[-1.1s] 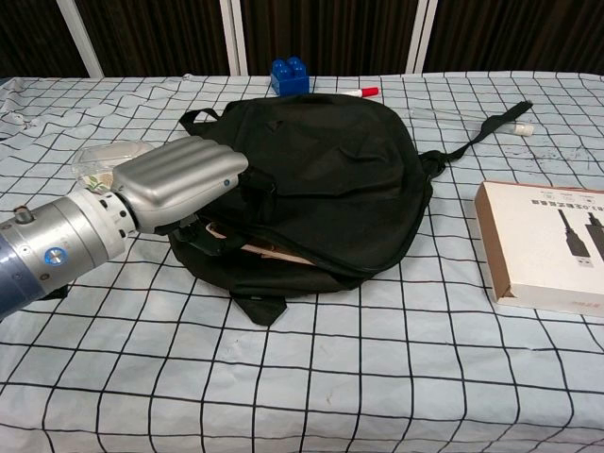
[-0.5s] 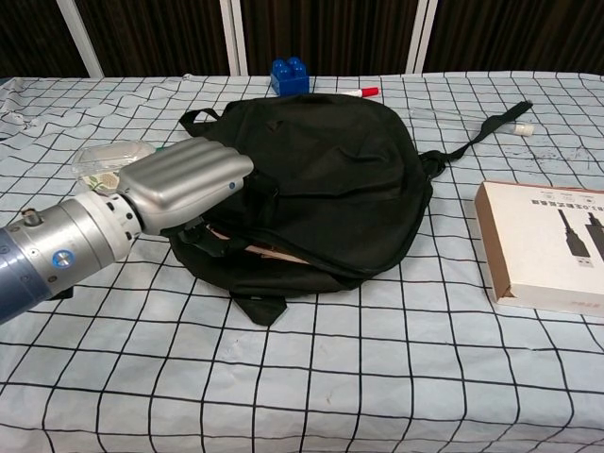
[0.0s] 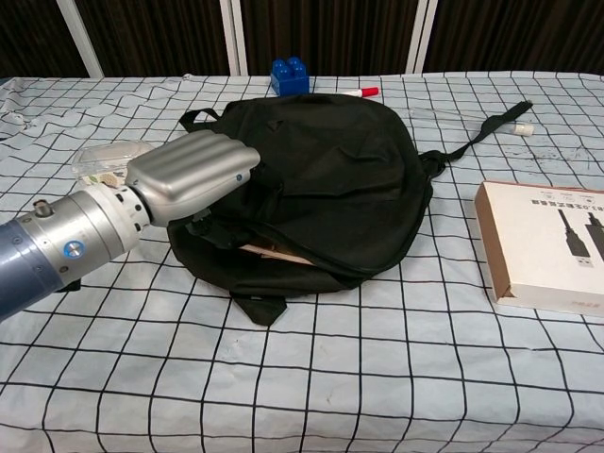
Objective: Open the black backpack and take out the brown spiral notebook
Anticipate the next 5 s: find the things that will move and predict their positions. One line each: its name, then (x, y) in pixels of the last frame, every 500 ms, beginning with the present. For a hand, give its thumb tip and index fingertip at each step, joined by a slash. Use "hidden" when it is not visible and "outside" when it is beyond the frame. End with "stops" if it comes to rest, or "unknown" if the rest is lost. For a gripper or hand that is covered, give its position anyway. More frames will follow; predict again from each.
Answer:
black backpack: (301, 194) (301, 193) (301, 188) (302, 173) stops
left robot hand: (252, 237)/(270, 217) (265, 204)/(280, 184) (274, 137)/(287, 114) (253, 81)/(267, 62) (260, 79)/(273, 60) (266, 81)/(279, 63) (261, 79)/(273, 62) stops
right robot hand: outside outside outside outside (546, 204)/(447, 81) (434, 220)/(346, 120) (367, 245)/(281, 162) (362, 244)/(282, 167) (349, 256)/(262, 190) (334, 254)/(248, 197) (326, 244)/(267, 203)

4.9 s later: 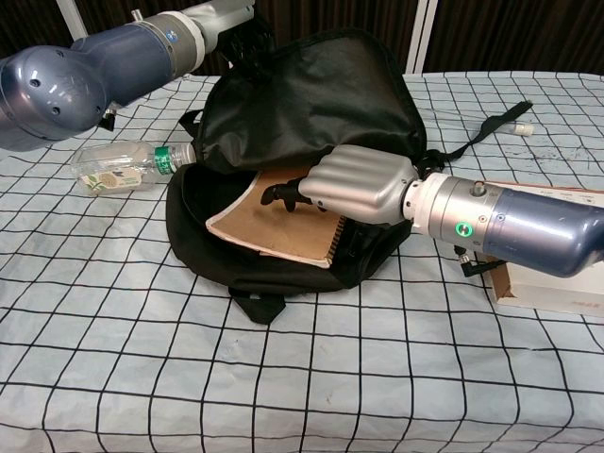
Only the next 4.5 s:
black backpack: (300, 173) (300, 173) (300, 173) (300, 173) (300, 173) (299, 176) (296, 186) (296, 193) stops
brown spiral notebook: (291, 210) (289, 202) (287, 193) (300, 175) (321, 148) (489, 40) (602, 0) (520, 16) (416, 68) (370, 110)
left robot hand: (261, 80)/(273, 62) (261, 80)/(273, 62) (261, 81)/(273, 63) (255, 82)/(268, 64) (251, 87)/(265, 68) (255, 90)/(269, 71) (245, 98)/(272, 80) (169, 100)/(207, 39) (114, 49)/(120, 0) (116, 48)/(123, 0)
right robot hand: (328, 247)/(261, 202) (318, 229)/(287, 210) (310, 214)/(300, 197) (326, 180)/(317, 151) (358, 127)/(347, 83) (500, 0)/(491, 0) outside outside (426, 40)/(412, 26) (362, 101)/(350, 66)

